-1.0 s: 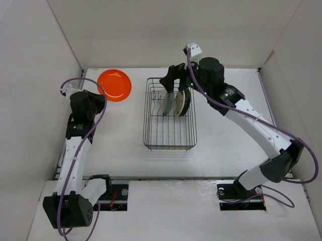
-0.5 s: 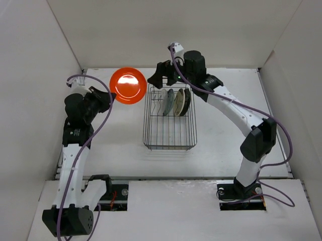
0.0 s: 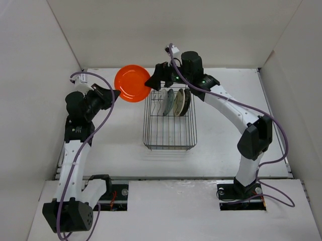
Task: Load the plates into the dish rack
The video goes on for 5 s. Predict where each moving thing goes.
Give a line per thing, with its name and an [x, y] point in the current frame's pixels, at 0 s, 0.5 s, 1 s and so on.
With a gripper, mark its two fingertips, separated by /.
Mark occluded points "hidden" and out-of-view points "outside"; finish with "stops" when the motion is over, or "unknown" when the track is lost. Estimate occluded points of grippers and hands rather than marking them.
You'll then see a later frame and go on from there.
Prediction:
orange plate: [133, 83] [136, 84] [151, 71] [164, 83] [161, 87] [160, 92] [159, 96] [158, 100] [157, 102] stops
robot's left gripper: [119, 91]/[119, 90] [121, 92]/[124, 90] [101, 98]/[114, 86] [89, 105]/[105, 93] [90, 106]/[106, 94] [93, 107]/[108, 96] [92, 107]/[108, 95] [92, 107]/[108, 95] [92, 107]/[108, 96] [91, 105]/[107, 93] [83, 100]/[99, 87]
robot's right gripper: [145, 84]/[154, 79] [146, 81]/[146, 81] [161, 73]/[162, 73] [172, 82]/[173, 82] [169, 88]/[170, 89] [170, 91]/[170, 92] [168, 95]/[168, 95] [165, 97]/[165, 97] [159, 97]/[162, 97] [170, 85]/[190, 84] [244, 91]/[268, 94]

